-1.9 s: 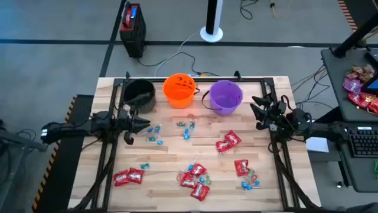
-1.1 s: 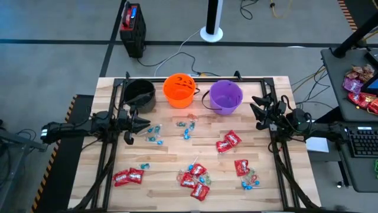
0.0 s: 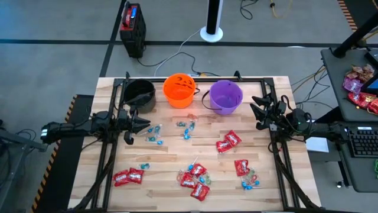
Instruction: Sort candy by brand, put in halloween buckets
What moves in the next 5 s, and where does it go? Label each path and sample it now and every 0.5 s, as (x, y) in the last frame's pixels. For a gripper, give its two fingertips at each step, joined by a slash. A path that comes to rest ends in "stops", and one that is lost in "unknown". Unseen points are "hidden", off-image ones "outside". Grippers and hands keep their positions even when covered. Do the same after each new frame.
red Skittles packet: (233, 138) (233, 138) (233, 138) (233, 138) (233, 138) (233, 138) hidden hidden hidden (228, 122) (226, 109)
robot's left gripper: (150, 123)/(150, 125) (150, 123)/(150, 125) (150, 123)/(150, 125) (140, 115)/(139, 116) (144, 115)/(144, 117) (154, 116)/(154, 118) (160, 112)/(160, 113) (161, 111)/(162, 113) (161, 112)/(162, 113) (165, 113)/(165, 114) (170, 117)/(171, 119)
robot's right gripper: (245, 105)/(247, 99) (245, 105)/(247, 99) (245, 105)/(247, 99) (237, 107)/(238, 101) (235, 114)/(239, 108) (248, 126)/(253, 123) (237, 139)/(241, 134) (233, 143)/(237, 138) (235, 140)/(236, 140) (226, 114)/(226, 114) (227, 92)/(231, 89)

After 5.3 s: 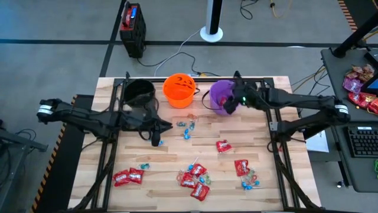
blue lollipop: (185, 137) (185, 137) (185, 137) (185, 137) (185, 137) (185, 137) (185, 137) (182, 117) (178, 84) (180, 83) (184, 96)
robot's left gripper: (173, 126)/(173, 127) (178, 131)/(179, 132) (186, 135)/(186, 137) (178, 145)/(178, 147) (179, 136)/(180, 140) (180, 135)/(180, 139) (182, 137)/(183, 140) (184, 137)/(184, 137) (176, 86)/(176, 86) (177, 77)/(178, 79) (177, 103)/(178, 106)
robot's right gripper: (225, 97)/(231, 92) (216, 143)/(217, 135) (220, 146)/(221, 139) (216, 141)/(217, 133) (216, 137)/(217, 130) (216, 137)/(218, 130) (216, 137)/(218, 130) (217, 137)/(218, 130) (217, 137)/(218, 130) (216, 140)/(218, 133) (231, 148)/(232, 141)

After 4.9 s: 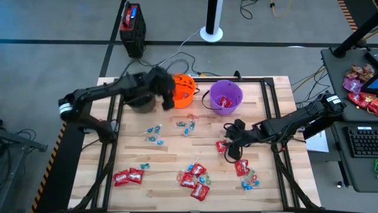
red Skittles packet: (223, 146) (223, 146) (223, 146) (220, 140) (218, 128) (226, 98) (227, 100) (227, 103) stops
robot's left gripper: (176, 93)/(177, 96) (176, 123)/(176, 126) (176, 118)/(177, 121) (174, 113)/(175, 115) (166, 115)/(166, 118) (168, 117)/(168, 120) (165, 131)/(166, 134) (157, 141)/(157, 149) (156, 143)/(156, 149) (158, 141)/(157, 146) (158, 146)/(158, 146)
robot's right gripper: (223, 145)/(225, 138) (233, 149)/(235, 143) (227, 147)/(229, 142) (226, 147)/(227, 146) (219, 124)/(219, 123) (230, 93)/(230, 93) (228, 96)/(232, 93) (230, 89)/(235, 85) (229, 90)/(235, 87) stops

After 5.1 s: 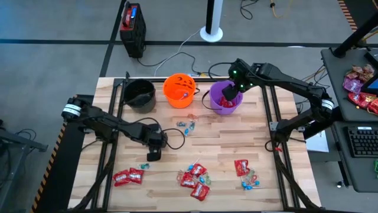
blue lollipop: hidden (174, 124) (179, 88) (178, 77) (180, 77) (182, 81) (183, 95) stops
robot's left gripper: (160, 146)/(160, 146) (178, 127)/(178, 127) (178, 89)/(178, 89) (177, 74)/(177, 74) (180, 81)/(180, 81) (179, 81)/(180, 82) (179, 81)/(180, 82) (174, 109)/(175, 110) (156, 148)/(157, 150) (149, 159)/(149, 163) (146, 161)/(146, 167)
robot's right gripper: (228, 92)/(234, 88) (227, 92)/(232, 87) (220, 82)/(224, 78) (221, 63)/(226, 61) (224, 61)/(230, 59) (224, 62)/(230, 60) (222, 64)/(227, 61) (217, 83)/(221, 79) (217, 97)/(220, 91) (218, 104)/(221, 99) (220, 108)/(224, 104)

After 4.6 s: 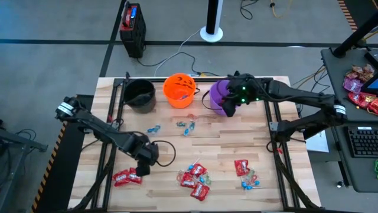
robot's left gripper: (147, 158)/(147, 163) (146, 162)/(146, 168) (147, 162)/(147, 167) (147, 163)/(147, 164) (154, 152)/(154, 152) (150, 89)/(150, 89) (137, 81)/(137, 81) (137, 86)/(139, 88) (140, 77)/(142, 79) (149, 75)/(151, 77) (155, 78)/(156, 81)
robot's right gripper: (218, 105)/(222, 100) (220, 108)/(224, 104) (220, 107)/(225, 103) (220, 106)/(224, 102) (218, 104)/(222, 100) (217, 104)/(221, 99) (217, 104)/(221, 100) (217, 106)/(221, 102) (220, 129)/(224, 127) (241, 161)/(248, 158) (238, 167)/(244, 164)

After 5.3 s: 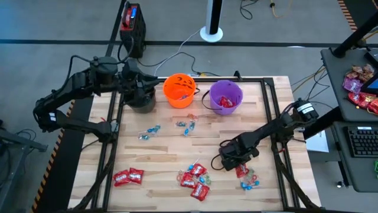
red Skittles packet: (242, 169) (224, 145) (229, 89) (222, 98) stops
blue lollipop: (187, 131) (187, 131) (187, 131) (187, 131) (187, 131) (187, 131) hidden hidden hidden hidden (180, 107)
teal wrapped hard candy: (192, 125) (192, 125) (192, 125) (192, 125) (192, 125) (192, 125) (192, 125) (192, 125) (192, 125) (209, 133) (218, 136)
robot's left gripper: (158, 79)/(159, 82) (163, 82)/(164, 86) (167, 89)/(168, 92) (168, 112)/(169, 115) (181, 127)/(182, 131) (186, 130)/(189, 136) (187, 127)/(191, 132) (186, 129)/(189, 134) (186, 129)/(189, 133) (184, 133)/(184, 133) (183, 120)/(183, 120)
robot's right gripper: (236, 166)/(240, 164) (221, 138)/(221, 138) (229, 85)/(229, 85) (225, 89)/(229, 87) (224, 85)/(228, 82) stops

